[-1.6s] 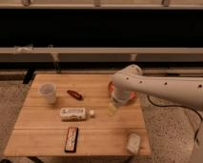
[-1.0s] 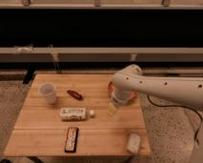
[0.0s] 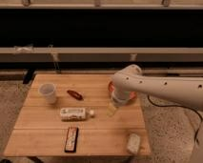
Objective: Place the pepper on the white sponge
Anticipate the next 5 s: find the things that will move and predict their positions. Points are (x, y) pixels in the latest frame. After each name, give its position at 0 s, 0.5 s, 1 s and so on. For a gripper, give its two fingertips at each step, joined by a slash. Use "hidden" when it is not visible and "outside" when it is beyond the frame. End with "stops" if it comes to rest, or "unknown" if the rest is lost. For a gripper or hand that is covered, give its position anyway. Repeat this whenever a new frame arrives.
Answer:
dark red pepper: (75, 95) (75, 95) (75, 95) (75, 95) (75, 95) (75, 95) (75, 95) (77, 95) (79, 94) (79, 93) (79, 92)
robot's right gripper: (109, 115)/(120, 102) (109, 115)/(120, 102) (106, 113)/(116, 99) (93, 105)/(102, 91) (83, 100)/(91, 86) (74, 101)/(80, 87) (69, 103)/(75, 89) (69, 103)/(74, 89) (71, 100)/(76, 89) (77, 96)/(78, 94) (81, 94)/(81, 93)

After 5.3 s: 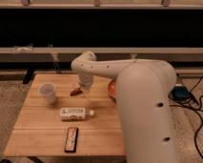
dark red pepper: (79, 91) (79, 91) (79, 91) (79, 91) (79, 91) (79, 91) (79, 91) (80, 91) (86, 90) (99, 96) (114, 106)
robot's right gripper: (85, 93)/(86, 92) (92, 98)/(94, 92) (84, 99)/(87, 84) (76, 97)/(77, 81) (76, 98)/(76, 82) (76, 98)/(75, 83) (76, 96)/(76, 88) (77, 92)/(77, 91) (81, 92)/(81, 91) (95, 97)/(95, 96) (110, 106)/(110, 105)

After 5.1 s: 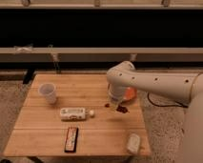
dark red pepper: (117, 108) (125, 121) (127, 128) (133, 131) (134, 132) (134, 132) (134, 134) (135, 138) (136, 140) stops
robot's right gripper: (112, 108)/(112, 107) (120, 121)/(121, 120) (121, 128)/(122, 127) (127, 129)/(128, 128) (129, 130)/(129, 129) (129, 130)/(129, 129) (129, 133)/(130, 132) (131, 136)/(131, 135) (131, 139)/(132, 138) (129, 144)/(135, 133) (128, 145)/(137, 130)

